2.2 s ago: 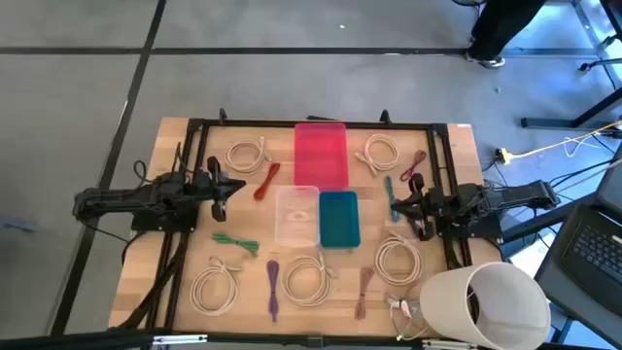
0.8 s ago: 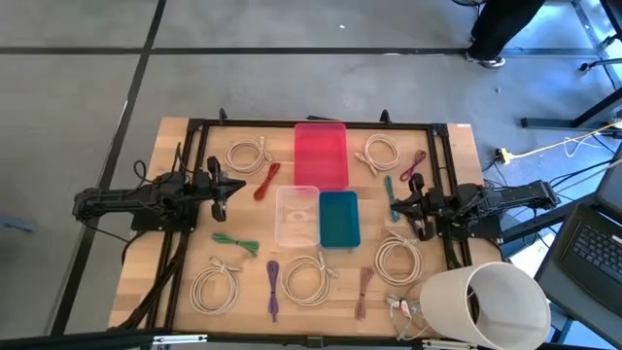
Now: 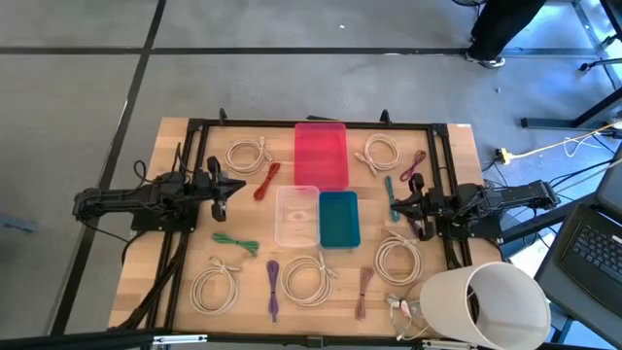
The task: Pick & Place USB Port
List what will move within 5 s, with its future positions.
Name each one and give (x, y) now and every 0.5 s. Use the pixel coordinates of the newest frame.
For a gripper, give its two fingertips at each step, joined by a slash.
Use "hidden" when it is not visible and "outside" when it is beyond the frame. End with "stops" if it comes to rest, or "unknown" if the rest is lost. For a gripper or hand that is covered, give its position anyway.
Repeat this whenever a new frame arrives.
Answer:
robot's right gripper: (391, 208)/(391, 206) (391, 208)/(391, 206) (391, 208)/(391, 206) (408, 195)/(408, 193) (415, 183)/(415, 182) (404, 178)/(404, 176) (376, 164)/(376, 162) (387, 149)/(388, 148) (379, 155)/(380, 154) (373, 162)/(379, 155) (369, 165)/(376, 157)

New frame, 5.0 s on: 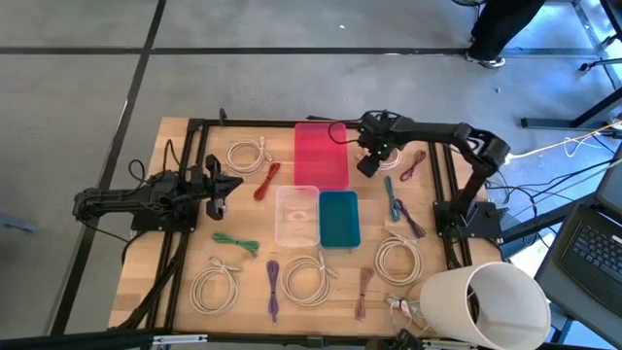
coiled white cable: (381, 154) (387, 148) (381, 145) (357, 145) (332, 145) (319, 144) (319, 146) stops
robot's right gripper: (369, 165)/(376, 157) (372, 159)/(374, 157) (368, 155)/(370, 152) (323, 148)/(325, 145) (319, 163)/(320, 160) (312, 158)/(313, 155) (312, 161)/(314, 158) (313, 164)/(315, 159) (314, 162)/(320, 147) (343, 167)/(346, 154) (388, 179)/(393, 170)

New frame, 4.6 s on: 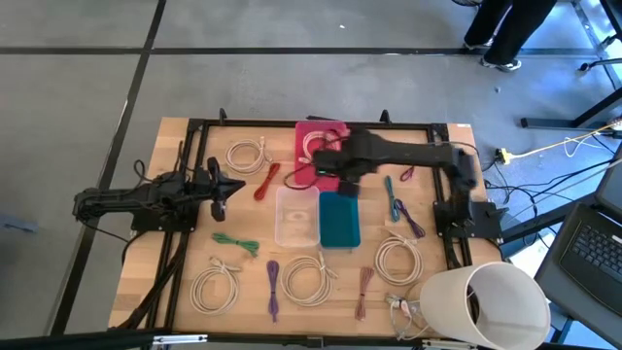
coiled white cable: (247, 157) (247, 157) (247, 157) (247, 157) (247, 156) (244, 151) (263, 131) (301, 125) (326, 135) (324, 143) (321, 144)
robot's left gripper: (246, 183)/(246, 184) (242, 182)/(242, 183) (247, 165)/(250, 170) (245, 168)/(247, 176) (246, 167)/(249, 174) (243, 167)/(243, 168) (262, 148)/(262, 148) (303, 149)/(303, 150) (317, 152)/(317, 153) (317, 158)/(317, 158) (315, 157)/(315, 158)
robot's right gripper: (353, 167)/(356, 155) (388, 180)/(393, 171) (386, 177)/(390, 168) stops

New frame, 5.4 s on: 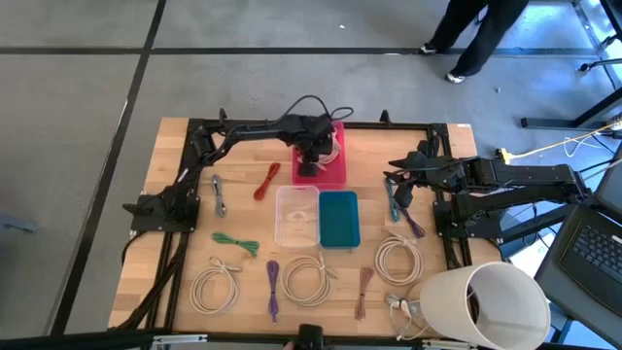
coiled white cable: (215, 289) (215, 289) (215, 289) (215, 289) (215, 289) (216, 289) (221, 285) (246, 249) (288, 177) (311, 124) (317, 136)
robot's left gripper: (317, 157)/(316, 160) (317, 140)/(316, 151) (266, 184)/(269, 196) (236, 248)/(243, 257) (219, 258)/(221, 271) (224, 261)/(222, 272) (223, 269)/(222, 273) (247, 231)/(248, 233) (290, 149)/(291, 152) (302, 107)/(304, 109) (311, 120)/(311, 122)

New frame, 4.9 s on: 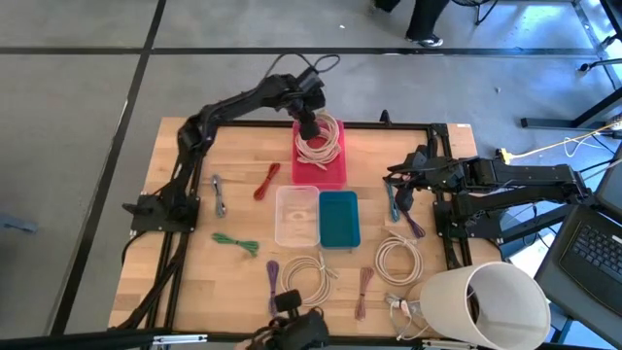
coiled white cable: (307, 280) (307, 280) (307, 280) (307, 280) (307, 280) (307, 280) (307, 280) (307, 280) (307, 280) (302, 277) (310, 249)
robot's left gripper: (311, 118)/(311, 120) (310, 127)/(311, 129) (312, 130)/(313, 134) (318, 119)/(322, 130) (301, 202)/(300, 216) (297, 259)/(298, 273) (306, 291)/(307, 302) (300, 293)/(301, 303) (298, 296)/(298, 306) (295, 303)/(295, 304) (304, 280)/(304, 281)
robot's right gripper: (383, 178)/(388, 170) (381, 180)/(385, 172) (378, 183)/(383, 174) (380, 185)/(384, 176) (384, 190)/(388, 181) (384, 190)/(388, 181) (381, 193)/(384, 184) stops

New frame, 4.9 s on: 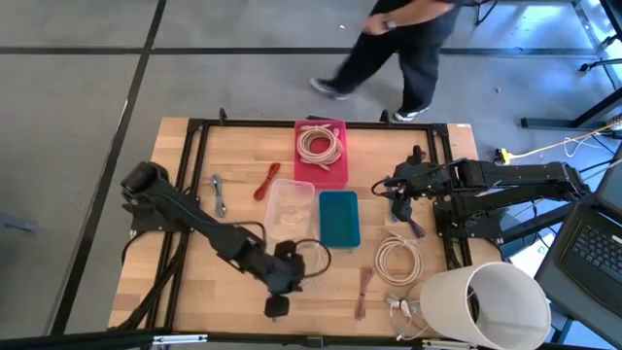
coiled white cable: (307, 266) (321, 181) (319, 127) (320, 124) (320, 136) (320, 144) stops
robot's left gripper: (302, 288)/(302, 289) (318, 204)/(318, 205) (313, 132)/(313, 133) (319, 150)/(319, 151) (321, 156)/(322, 157) (323, 154)/(324, 158) (321, 148)/(322, 156) (271, 154)/(275, 164) (223, 179)/(232, 185) (219, 193)/(229, 194) (215, 194)/(224, 196)

